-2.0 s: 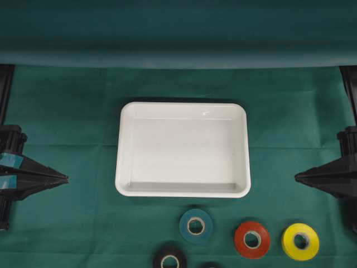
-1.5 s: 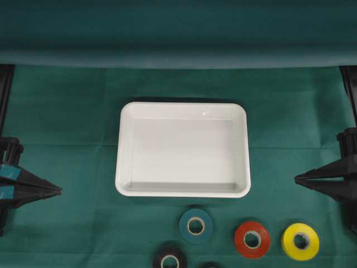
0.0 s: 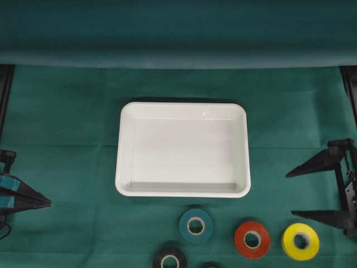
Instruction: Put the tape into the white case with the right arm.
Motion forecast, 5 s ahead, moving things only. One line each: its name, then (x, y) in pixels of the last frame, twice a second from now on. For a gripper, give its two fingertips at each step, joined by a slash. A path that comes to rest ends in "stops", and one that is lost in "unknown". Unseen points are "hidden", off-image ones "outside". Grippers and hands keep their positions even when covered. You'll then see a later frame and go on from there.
black tape roll: (170, 262) (170, 262) (170, 262) (170, 262) (170, 262) (170, 262) (170, 262) (170, 262) (168, 265) (168, 266) (163, 266)
left gripper: (51, 202)/(51, 205) (51, 202)/(51, 205) (51, 202)/(51, 205) (50, 199)/(50, 202) (48, 193)/(48, 197) (46, 188)/(46, 192) stops
right gripper: (286, 176)/(291, 212) (289, 204)/(299, 240) (275, 215)/(287, 252) (237, 227)/(248, 260) (194, 241)/(205, 265) (168, 255)/(178, 267) (167, 259)/(176, 267) (168, 261)/(174, 267) (165, 264)/(170, 267) (164, 264)/(170, 267) (160, 265)/(166, 267)

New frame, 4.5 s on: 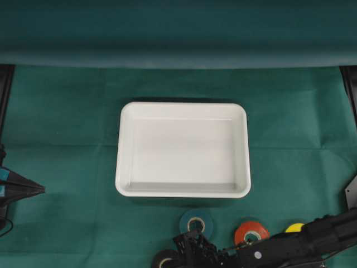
black tape roll: (168, 266) (163, 267) (150, 205) (146, 150) (150, 141) (154, 133) (155, 130) stops
right gripper: (165, 264)/(170, 267) (160, 266)/(166, 267) (150, 203)/(153, 216) (146, 148)/(147, 161) (149, 140)/(150, 153) (153, 132)/(153, 145) (182, 133)/(181, 150) (227, 139)/(225, 161) (272, 145)/(268, 173) (289, 157)/(287, 187) (289, 172)/(291, 203)

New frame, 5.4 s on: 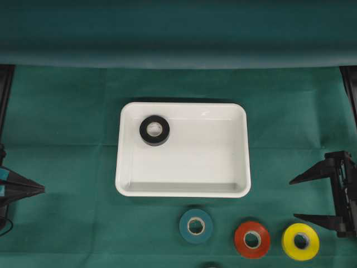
red tape roll: (252, 240) (252, 240) (252, 240) (252, 240) (252, 240) (252, 240) (251, 239) (249, 236) (248, 232) (246, 227) (236, 181)
right gripper: (289, 183)/(293, 215) (270, 191)/(275, 222) (263, 193)/(268, 225) (256, 199)/(261, 230) (250, 205)/(255, 233) (245, 210)/(250, 234) (242, 215)/(247, 233) (242, 217)/(245, 231) (242, 212)/(245, 226) (241, 207)/(244, 221) (234, 162)/(234, 175)

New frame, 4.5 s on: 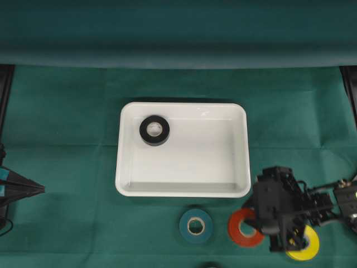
red tape roll: (247, 228) (236, 182) (225, 136) (220, 135) (215, 134) stops
right gripper: (242, 208)/(244, 222) (234, 163)/(234, 176) (227, 118)/(224, 130) (229, 114)/(224, 131) (231, 109)/(225, 133) (258, 115)/(250, 140) (291, 123)/(282, 149) (291, 138)/(285, 167) (289, 177)/(293, 208) (283, 192)/(290, 224) (263, 205)/(271, 237)

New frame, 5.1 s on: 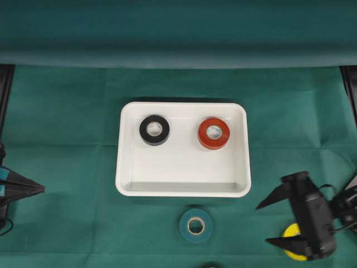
white tape roll: hidden hidden hidden hidden hidden hidden hidden (208, 266) (216, 221) (221, 183) (220, 174)
right gripper: (256, 209)/(265, 240) (220, 232)/(232, 263) (199, 254)/(213, 267) (196, 256)/(210, 267) (194, 258)/(208, 267) (197, 265)/(205, 267) (197, 262)/(204, 267) (199, 252)/(206, 265) (211, 202)/(214, 216) (221, 161)/(221, 178) (224, 152)/(223, 174)

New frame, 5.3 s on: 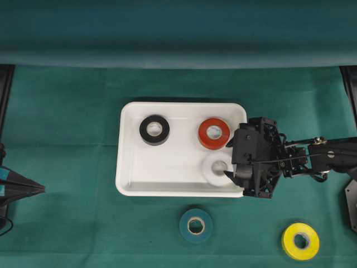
white tape roll: (219, 169) (214, 164) stops
right gripper: (226, 146)/(224, 172) (239, 147)/(237, 175) (267, 151)/(264, 179) (289, 154)/(285, 182) (293, 173)/(294, 204) (292, 195)/(298, 228) (293, 204)/(301, 236) (295, 207)/(302, 238) (293, 210)/(300, 239) (289, 213)/(297, 239) (287, 215)/(295, 239)

